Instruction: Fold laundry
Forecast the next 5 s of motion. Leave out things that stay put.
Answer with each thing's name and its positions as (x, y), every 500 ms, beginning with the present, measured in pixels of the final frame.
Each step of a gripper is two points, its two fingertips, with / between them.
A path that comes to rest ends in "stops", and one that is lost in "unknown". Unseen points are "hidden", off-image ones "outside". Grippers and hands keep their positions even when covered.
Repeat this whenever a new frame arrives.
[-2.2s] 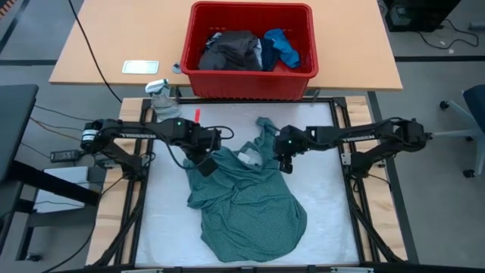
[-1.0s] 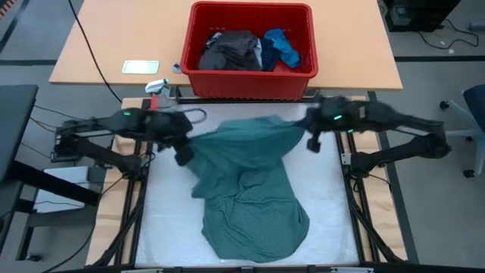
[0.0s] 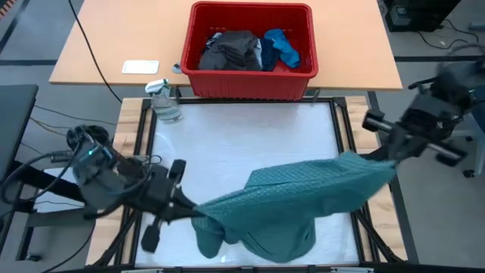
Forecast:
green patterned t-shirt: (286, 202) (297, 216) (281, 196) (282, 193) (290, 197) (297, 201) (288, 205) (286, 190) (269, 181) (259, 177) (253, 179)
robot's left gripper: (205, 217)/(205, 217) (200, 238)/(200, 238) (199, 182)/(199, 182) (211, 140)/(211, 140) (188, 213)/(188, 213) (173, 221)/(173, 222) (185, 225)/(185, 226) (205, 182)/(205, 183) (205, 144)/(206, 145) (171, 129)/(175, 131) (174, 130)/(180, 135)
robot's right gripper: (400, 170)/(400, 170) (410, 182)/(410, 182) (341, 146)/(341, 146) (332, 101)/(332, 101) (454, 129)/(454, 129) (438, 135)/(438, 135) (410, 152)/(410, 152) (350, 118)/(350, 118) (279, 98)/(279, 98) (262, 88)/(266, 84) (262, 143)/(267, 137)

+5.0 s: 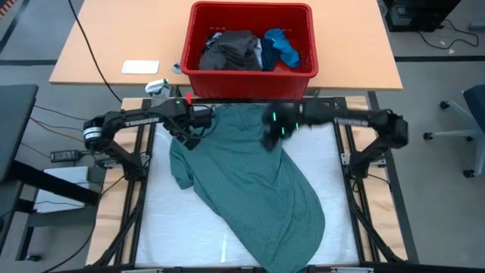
green patterned t-shirt: (253, 179) (252, 178) (274, 161) (274, 161) (274, 162) (272, 172) (270, 188) (265, 195) (264, 201) (258, 196) (253, 185)
robot's left gripper: (174, 130)/(180, 135) (223, 150)/(225, 153) (204, 139)/(207, 141) (210, 180)/(210, 184) (216, 185)/(216, 192) (190, 233)/(190, 233) (210, 206)/(210, 207) (183, 212)/(182, 214) (238, 166)/(238, 167) (199, 155)/(200, 155) (204, 152)/(204, 152)
robot's right gripper: (262, 143)/(267, 137) (291, 183)/(295, 178) (307, 152)/(311, 147) (283, 179)/(287, 175) (265, 197)/(267, 193) (276, 236)/(276, 235) (279, 196)/(279, 196) (274, 220)/(274, 220) (293, 182)/(293, 182) (293, 168)/(293, 168) (307, 154)/(307, 154)

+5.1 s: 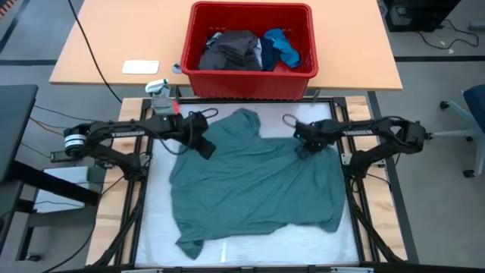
green patterned t-shirt: (252, 183) (256, 178) (246, 189) (246, 190) (245, 194) stops
robot's left gripper: (208, 147)/(208, 147) (211, 155)/(211, 155) (183, 190)/(183, 190) (194, 186)/(194, 186) (191, 180)/(191, 180) (204, 170)/(205, 172) (201, 198)/(201, 201) (203, 222)/(204, 232) (209, 215)/(209, 226) (203, 230)/(203, 241) (194, 244)/(191, 255)
robot's right gripper: (312, 149)/(312, 149) (292, 153)/(292, 153) (300, 186)/(300, 185) (304, 190)/(304, 190) (307, 197)/(307, 197) (274, 181)/(275, 175) (267, 199)/(268, 191) (277, 216)/(280, 207) (272, 212)/(273, 204) (276, 215)/(276, 208) (294, 225)/(292, 214)

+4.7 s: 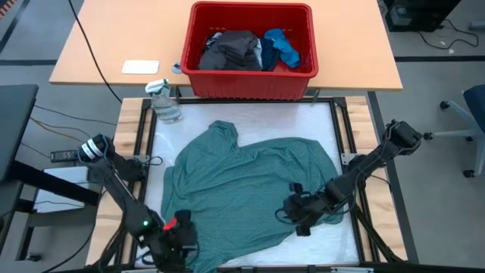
robot's left gripper: (198, 238)/(196, 250) (193, 244)/(191, 256) (191, 249)/(189, 261) (197, 248)/(195, 260) (198, 259)/(198, 259) (198, 219)/(198, 219) (193, 212)/(193, 213) (187, 194)/(187, 199) (174, 218)/(175, 226) (178, 230)/(180, 238) (182, 233)/(184, 240)
robot's right gripper: (284, 218)/(283, 210) (301, 224)/(299, 212) (322, 224)/(321, 213) (331, 227)/(332, 218) (341, 244)/(341, 243) (336, 217)/(336, 217) (328, 203)/(328, 202) (317, 200)/(319, 198) (315, 226)/(316, 221) (327, 230)/(333, 227) (322, 241)/(327, 238)

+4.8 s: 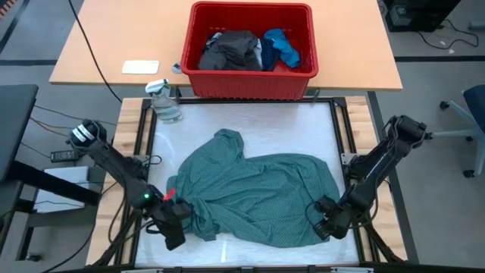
robot's left gripper: (179, 230)/(181, 238) (178, 236)/(178, 238) (160, 227)/(160, 227) (181, 212)/(182, 214) (204, 203)/(208, 209) (208, 198)/(213, 205) (217, 218)/(218, 229) (222, 234)/(220, 245) (225, 246)/(223, 256) (224, 250)/(224, 250) (209, 198)/(209, 198)
robot's right gripper: (325, 233)/(330, 230) (331, 238)/(332, 238) (346, 226)/(346, 225) (330, 221)/(335, 212) (310, 200)/(312, 190) (322, 209)/(321, 198) (340, 241)/(334, 230) (337, 235)/(335, 229) (332, 232)/(332, 232) (335, 237)/(335, 237) (333, 210)/(333, 210)

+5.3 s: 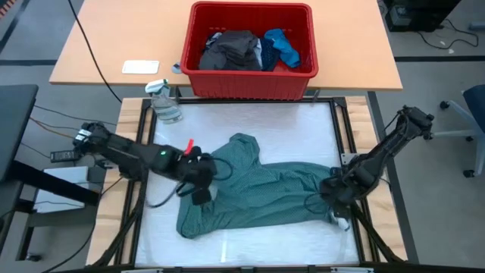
robot's left gripper: (210, 177)/(210, 177) (203, 161)/(206, 167) (205, 214)/(208, 218) (193, 234)/(196, 238) (167, 217)/(171, 221) (166, 216)/(169, 221) (161, 215)/(165, 219) (178, 206)/(182, 210) (210, 198)/(214, 200) (200, 172)/(209, 177) (204, 148)/(209, 155)
robot's right gripper: (332, 200)/(331, 200) (329, 199)/(332, 192) (314, 222)/(316, 214) (315, 222)/(317, 215) (317, 214)/(319, 206) (315, 220)/(317, 213) (347, 230)/(346, 222) (320, 211)/(320, 204) (308, 211)/(308, 204) (268, 184)/(271, 179) (246, 172)/(249, 167)

